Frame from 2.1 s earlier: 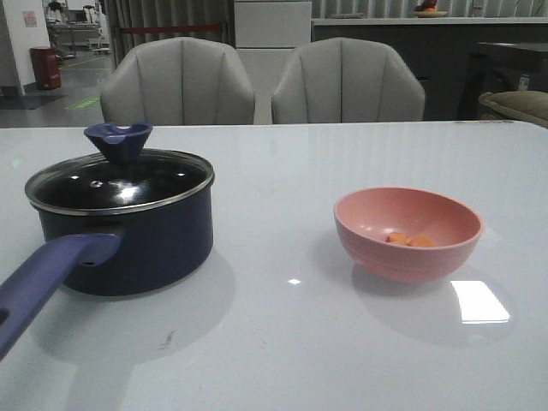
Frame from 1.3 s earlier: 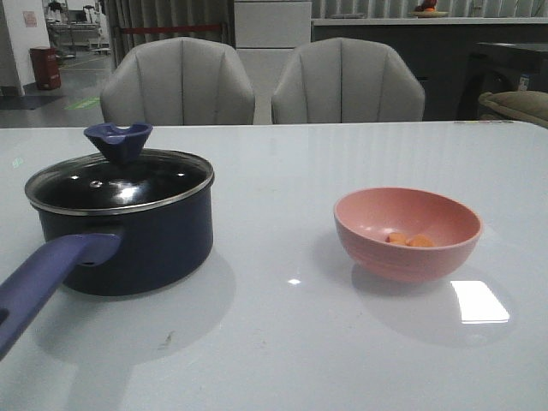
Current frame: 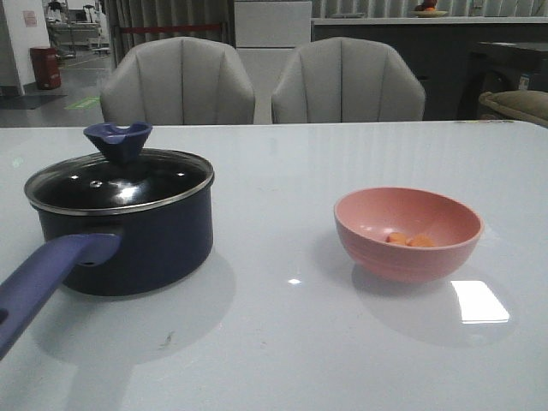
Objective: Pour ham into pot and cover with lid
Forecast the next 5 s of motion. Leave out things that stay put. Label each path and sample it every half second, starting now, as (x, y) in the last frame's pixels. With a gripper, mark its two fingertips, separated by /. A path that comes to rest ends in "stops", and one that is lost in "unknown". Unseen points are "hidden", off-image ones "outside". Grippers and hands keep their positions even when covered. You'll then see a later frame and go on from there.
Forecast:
glass lid with blue knob: (120, 175) (120, 175) (120, 175) (120, 175) (120, 175) (120, 175) (123, 166) (83, 126) (27, 99) hidden (1, 237)
left gripper: outside outside outside (28, 66)/(106, 72) (76, 116)/(155, 121) (87, 138)/(164, 144) (90, 137)/(165, 142) (52, 96)/(118, 98) (0, 69)/(56, 69) outside outside

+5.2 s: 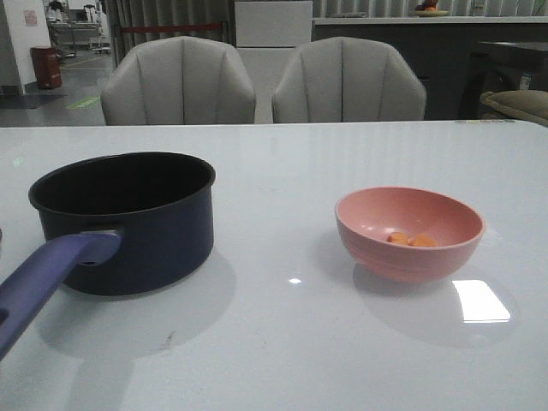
pink bowl: (408, 234) (408, 234) (408, 234) (408, 234) (408, 234) (408, 234) (408, 234) (408, 234) (408, 234) (402, 220) (316, 141)
orange ham slices: (410, 244) (410, 244) (410, 244) (410, 244) (410, 244) (410, 244) (410, 244) (410, 244) (410, 244) (404, 230) (320, 155)
right gripper: outside outside outside outside outside outside outside (519, 152)/(546, 158) (478, 196)/(516, 200) (441, 220)/(476, 222) (360, 142)/(384, 142)

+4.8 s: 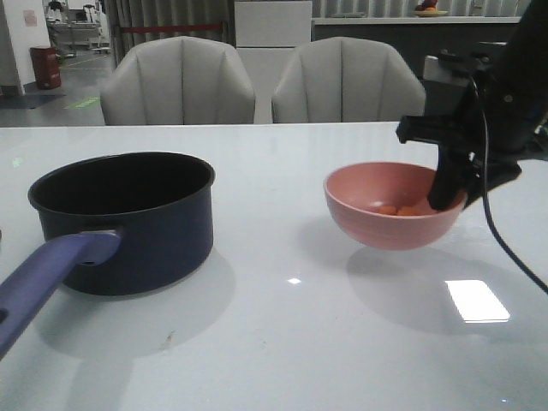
pink bowl: (395, 205) (229, 72) (137, 52) (108, 103) (116, 131) (143, 80) (214, 58) (374, 125) (402, 199) (405, 219) (403, 229)
orange ham slices: (397, 214) (234, 91) (144, 101) (134, 168) hidden hidden hidden hidden hidden hidden hidden
right gripper: (437, 206)/(460, 207) (275, 72)/(300, 71) (148, 37)/(171, 43) (136, 138)/(156, 142) (148, 179)/(168, 177) (190, 92)/(215, 93) (266, 45)/(295, 46) (410, 119)/(437, 118) (438, 194)/(463, 191) (443, 149)/(472, 150) (445, 89)/(478, 96)

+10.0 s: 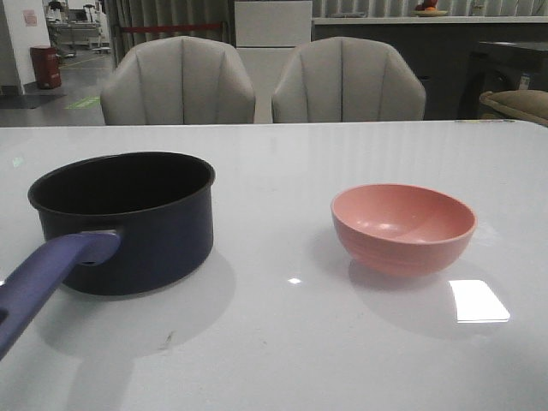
glass lid with blue knob: hidden (41, 129) (72, 145) (103, 161) (122, 171) stops
left gripper: outside (3, 106)/(61, 114) (38, 123)/(96, 133) (73, 140)/(131, 151) (91, 151)/(151, 163) (97, 121)/(158, 132) (62, 71)/(124, 83) outside outside outside outside

